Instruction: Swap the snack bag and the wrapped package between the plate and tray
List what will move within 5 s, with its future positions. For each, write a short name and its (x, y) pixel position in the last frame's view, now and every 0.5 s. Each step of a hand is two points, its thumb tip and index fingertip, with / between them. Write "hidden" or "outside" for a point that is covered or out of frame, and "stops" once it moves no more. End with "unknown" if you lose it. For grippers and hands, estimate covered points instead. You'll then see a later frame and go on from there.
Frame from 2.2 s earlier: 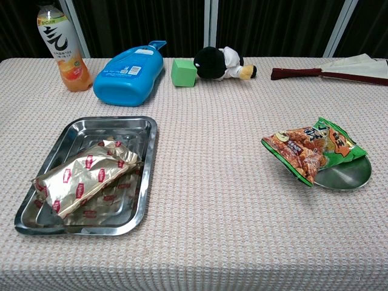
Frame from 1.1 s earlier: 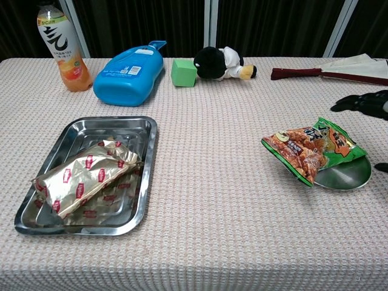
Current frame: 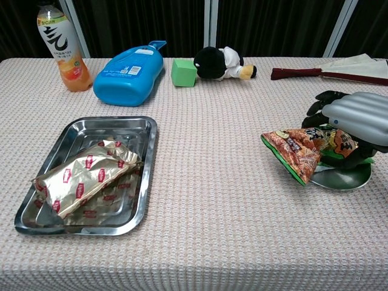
green and orange snack bag: (314, 150) (303, 119) (206, 93) (188, 110) (188, 124) stops
gold foil wrapped package: (85, 176) (85, 176) (85, 176) (85, 176) (85, 176) (85, 176) (85, 176) (86, 177) (87, 178) (86, 187) (83, 172)
left robot hand: outside outside outside outside outside (0, 149)/(16, 76) (29, 175)/(55, 100) (69, 210)/(106, 132) (81, 207)/(104, 135) (87, 210)/(110, 142) (89, 189)/(109, 131)
right robot hand: (322, 159)/(303, 127) (311, 126)/(296, 98) (214, 97)/(197, 69) (199, 112)/(181, 93) (256, 83)/(229, 41) outside outside outside outside outside outside

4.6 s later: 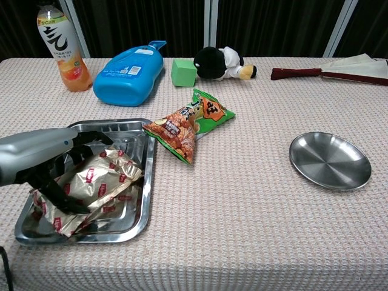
gold foil wrapped package: (85, 189) (83, 167) (116, 156) (178, 171) (214, 181) (220, 191) (220, 197) stops
left robot hand: (89, 211)/(112, 143) (89, 183)/(108, 127) (119, 173)/(145, 114) (173, 188)/(209, 133) (207, 197)/(246, 147) (204, 196)/(250, 135) (155, 118)/(192, 46) (178, 104)/(201, 42) (193, 130)/(212, 70) (189, 145)/(206, 90) (190, 136)/(200, 111)

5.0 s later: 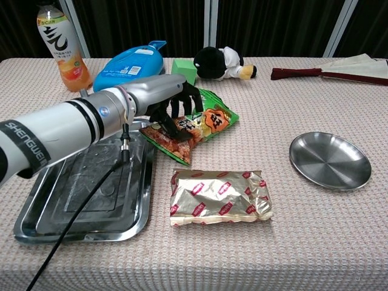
green and orange snack bag: (190, 126) (193, 101) (126, 123) (75, 144) (83, 158) stops
gold foil wrapped package: (220, 197) (220, 197) (220, 197) (220, 197) (220, 197) (220, 197) (220, 197) (220, 197) (224, 191) (236, 171) (312, 142)
left robot hand: (190, 136)/(200, 111) (195, 109)/(202, 83) (124, 131)/(135, 103) (63, 146)/(79, 107) (44, 136)/(70, 59) outside outside outside outside outside outside
right robot hand: outside outside outside outside outside (360, 93)/(311, 21) (268, 179)/(206, 108) (234, 221)/(183, 153) (228, 214)/(194, 160) (233, 182)/(215, 144) (307, 152)/(293, 114)

